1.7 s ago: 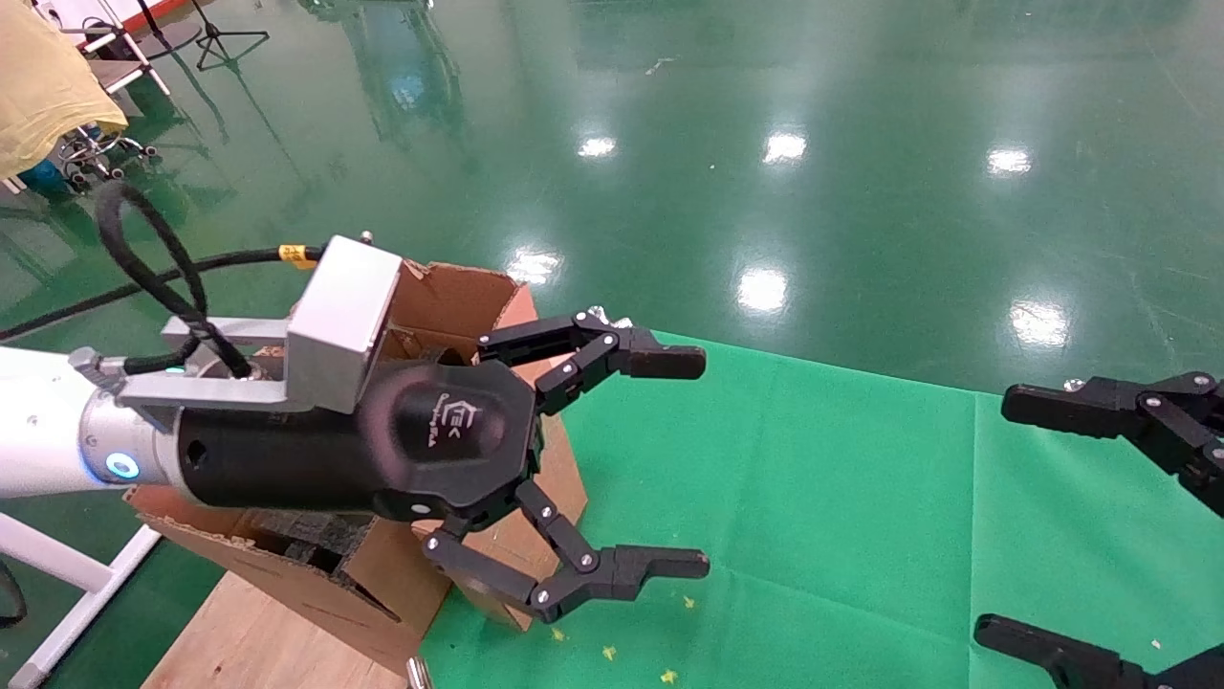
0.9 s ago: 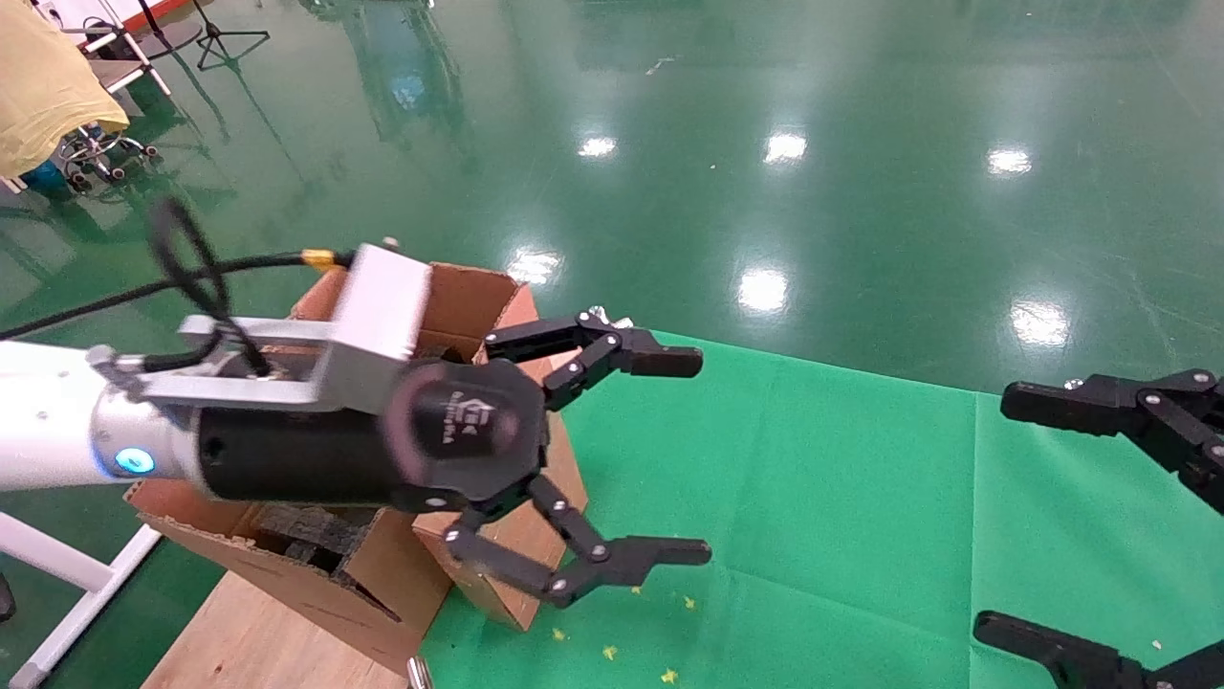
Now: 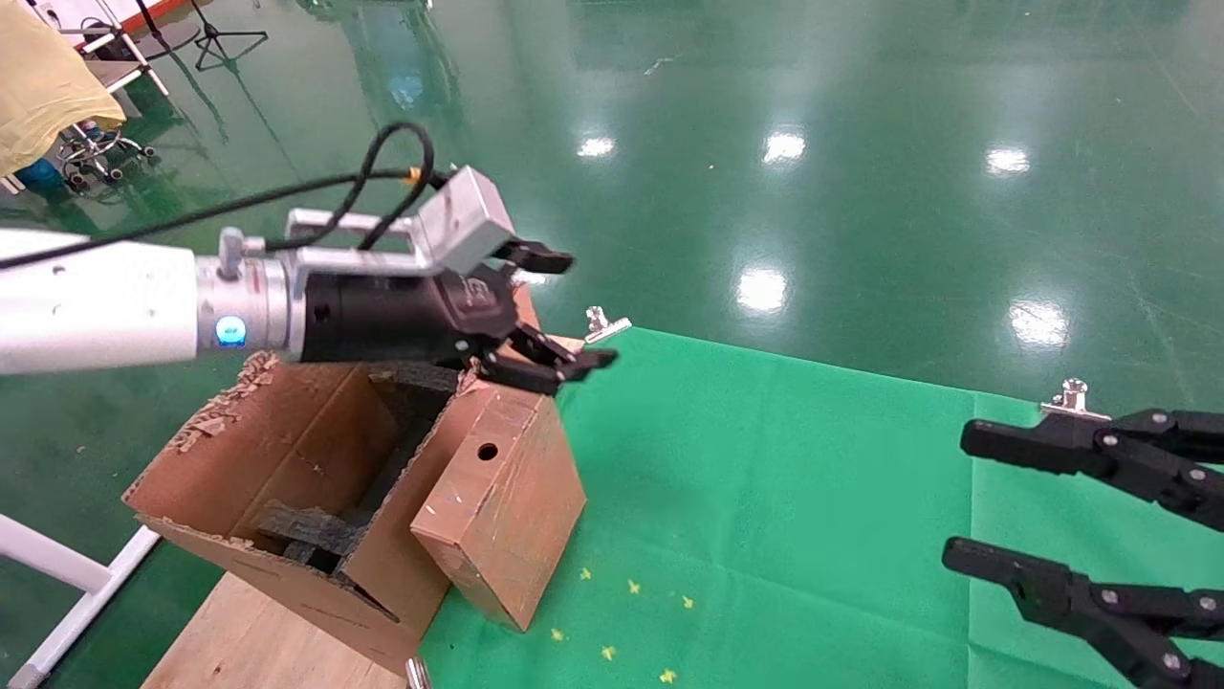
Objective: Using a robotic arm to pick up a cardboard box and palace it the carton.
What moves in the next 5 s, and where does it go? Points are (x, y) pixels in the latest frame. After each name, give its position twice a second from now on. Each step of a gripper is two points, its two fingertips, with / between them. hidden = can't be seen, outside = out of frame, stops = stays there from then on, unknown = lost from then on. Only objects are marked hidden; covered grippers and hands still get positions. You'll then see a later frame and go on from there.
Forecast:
small brown cardboard box: (499, 503) (499, 503) (499, 503) (499, 503) (497, 503) (496, 503) (466, 349) (378, 243) (290, 346) (293, 402) (303, 424)
robot's left gripper: (602, 370)/(574, 292) (540, 400)/(500, 345) (529, 455)/(491, 401) (533, 475)/(497, 418) (534, 472)/(499, 419) (533, 461)/(509, 424) (507, 307)/(492, 287) (347, 182)/(330, 166) (296, 290)/(281, 277) (299, 347)/(284, 336) (312, 386)/(298, 375)
robot's right gripper: (1148, 632)/(1158, 497) (1131, 579)/(1135, 532) (1130, 560)/(1131, 549) (1130, 560)/(1131, 549) (1130, 570)/(1133, 540) (1140, 612)/(1148, 508) (1174, 673)/(1184, 477) outside/(1202, 468) stops

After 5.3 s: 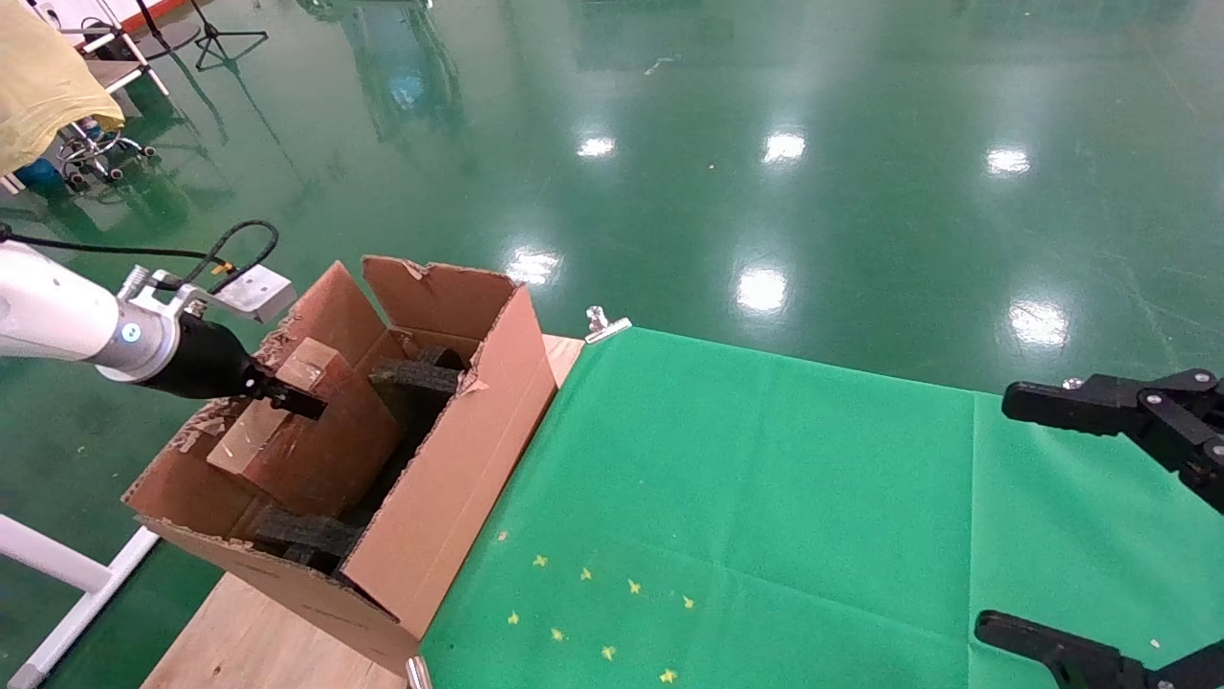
small brown cardboard box: (310, 438) (346, 472) (375, 500) (375, 500) (375, 500) (375, 500) (375, 500) hidden hidden hidden hidden
robot's left gripper: (317, 396)/(303, 386) (319, 398)/(300, 384) (351, 357)/(317, 330) (381, 326)/(341, 289) (433, 314)/(394, 273) (519, 311)/(486, 258) (602, 346)/(577, 270) (676, 457)/(665, 330) (701, 581)/(705, 397) (698, 557)/(700, 384) (697, 549)/(698, 380)

